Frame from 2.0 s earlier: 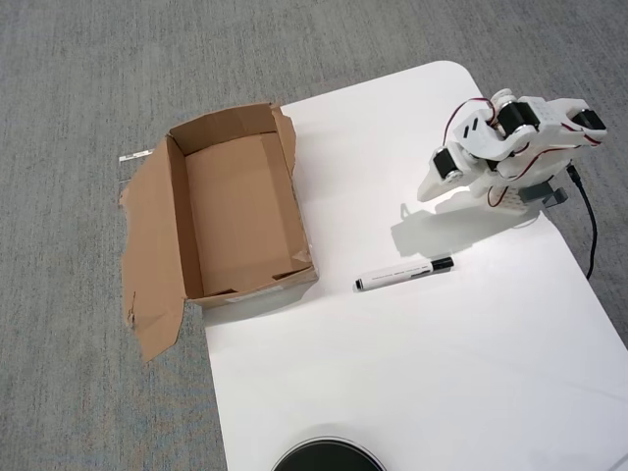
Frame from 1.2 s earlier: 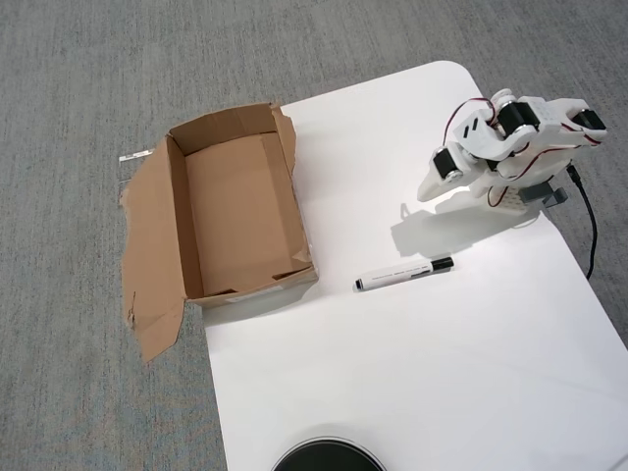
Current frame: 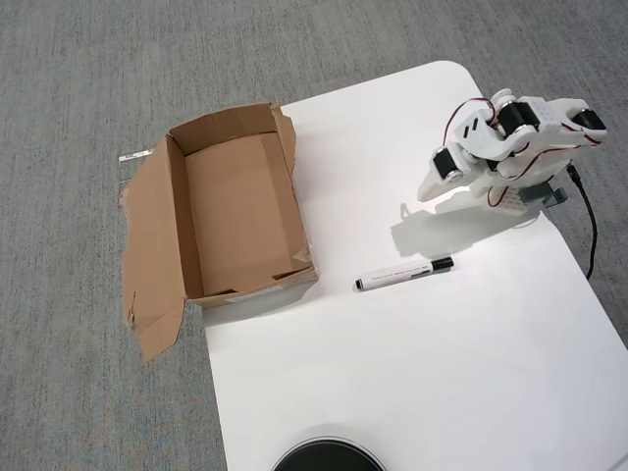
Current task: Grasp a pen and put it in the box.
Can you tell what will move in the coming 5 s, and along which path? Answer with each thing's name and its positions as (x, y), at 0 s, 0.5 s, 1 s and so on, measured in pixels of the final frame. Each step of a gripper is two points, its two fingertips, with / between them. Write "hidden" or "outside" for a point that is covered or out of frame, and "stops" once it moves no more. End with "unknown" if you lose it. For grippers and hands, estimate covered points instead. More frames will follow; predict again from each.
gripper: (422, 201)/(422, 201) (422, 201)/(422, 201) (422, 201)/(422, 201) (422, 201)/(422, 201) (422, 201)/(422, 201) (422, 201)/(422, 201) (422, 201)/(422, 201) (419, 193)/(419, 193) (418, 182)/(418, 182) (418, 172)/(418, 171) (384, 166)/(384, 166)

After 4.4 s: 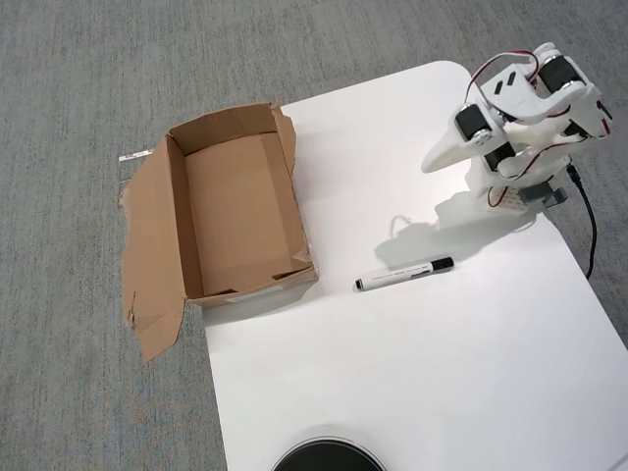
gripper: (419, 173)/(419, 172) (394, 163)/(394, 163) (365, 183)/(365, 183) (388, 230)/(388, 230) (427, 260)/(427, 260) (435, 254)/(434, 254) (432, 253)/(432, 256) (429, 253)/(430, 257) (427, 257)/(428, 261) (418, 268)/(422, 283) (405, 255)/(407, 272)

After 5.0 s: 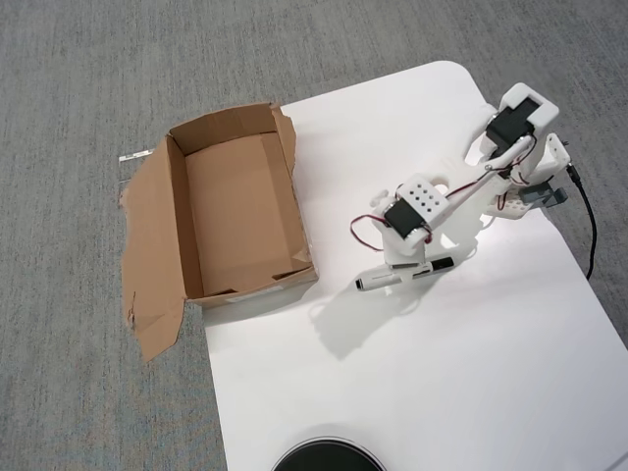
black and white marker pen: (404, 274) (404, 274) (404, 274) (404, 272) (404, 270) (403, 267) (402, 265) (391, 254) (372, 233) (339, 204) (308, 190)
gripper: (405, 255)/(407, 272) (397, 265)/(399, 282) (401, 263)/(402, 280) (401, 263)/(403, 279) (401, 265)/(403, 277) (402, 265)/(402, 268) (401, 264)/(401, 267) (390, 262)/(390, 266) (369, 230)/(369, 234) (338, 208)/(336, 211) (307, 194)/(305, 195)

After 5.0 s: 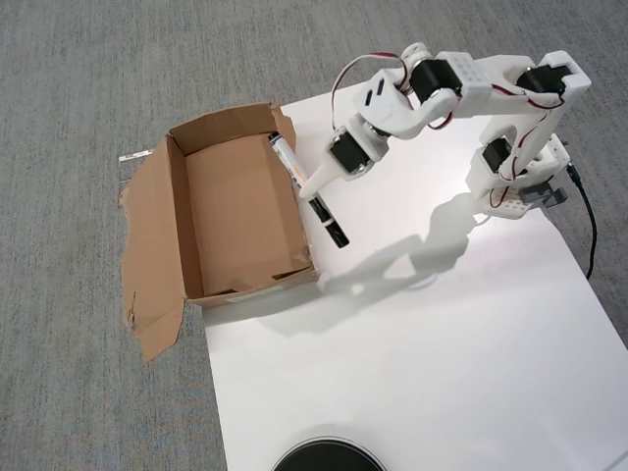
black and white marker pen: (308, 190) (286, 164) (270, 151) (254, 173) (254, 192) (255, 211) (255, 231) (238, 238) (220, 245) (203, 252) (203, 252)
gripper: (307, 194)/(305, 195) (283, 166)/(280, 165) (267, 151)/(264, 149) (253, 172)/(250, 170) (250, 197)/(246, 196) (259, 222)/(255, 222) (259, 223)/(252, 222) (258, 222)/(247, 221) (258, 173)/(248, 168) (295, 141)/(285, 133) (366, 93)/(361, 81)

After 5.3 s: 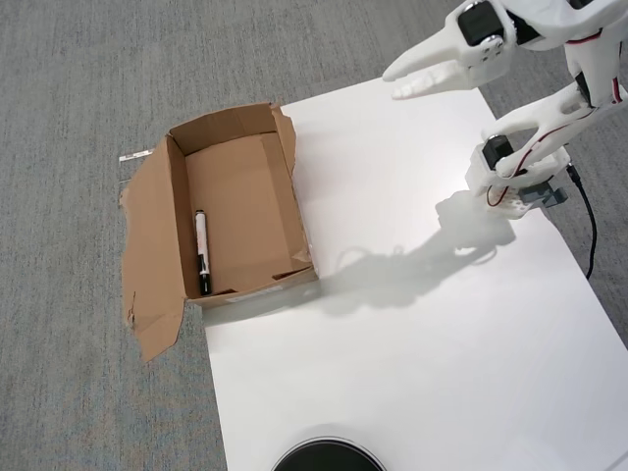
gripper: (385, 101)/(380, 90) (409, 123)/(405, 115) (419, 130)/(417, 121) (420, 145)/(417, 138) (409, 178)/(403, 174) (409, 184)/(402, 179) (412, 193)/(411, 193) (416, 202)/(416, 202) stops

